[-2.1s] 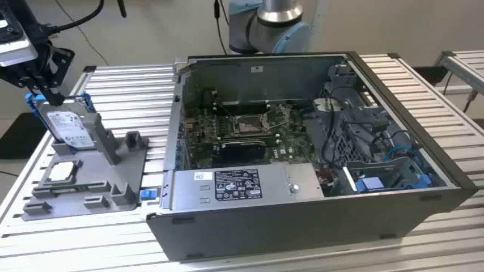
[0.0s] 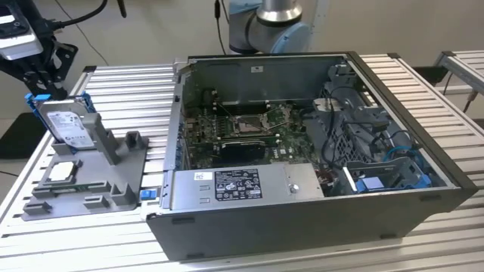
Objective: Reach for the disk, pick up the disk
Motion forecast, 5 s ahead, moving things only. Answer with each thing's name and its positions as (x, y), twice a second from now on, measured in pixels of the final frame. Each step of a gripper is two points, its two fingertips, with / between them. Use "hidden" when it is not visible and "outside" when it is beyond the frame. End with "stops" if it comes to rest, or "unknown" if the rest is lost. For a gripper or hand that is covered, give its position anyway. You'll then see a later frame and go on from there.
gripper: (65, 103)/(65, 103) (67, 98)/(67, 98) (69, 94)/(69, 94) (69, 90)/(69, 90) (67, 89)/(67, 89) (62, 89)/(62, 89) (53, 90)/(53, 90) (46, 90)/(46, 90) (41, 90)/(41, 90) stops

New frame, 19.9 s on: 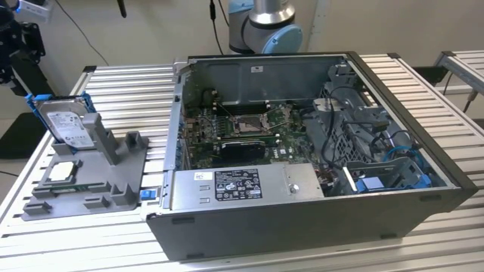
gripper: (36, 94)/(36, 94) (36, 94)/(36, 94) (36, 94)/(36, 94) (48, 76)/(14, 102) (48, 76)/(15, 102) (49, 79)/(18, 106) (51, 82)/(22, 109) (53, 85)/(25, 112) (55, 88)/(28, 115) (56, 90)/(31, 117) (58, 92)/(33, 119)

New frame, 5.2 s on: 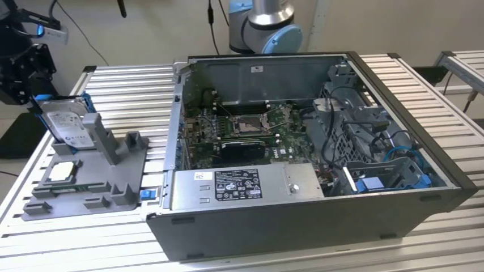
gripper: (58, 93)/(34, 120) (60, 96)/(37, 124) (62, 99)/(40, 126) (64, 101)/(43, 129) (64, 102)/(43, 129) (64, 102)/(43, 129) (65, 103)/(44, 130) (66, 105)/(46, 132) (67, 106)/(47, 133) stops

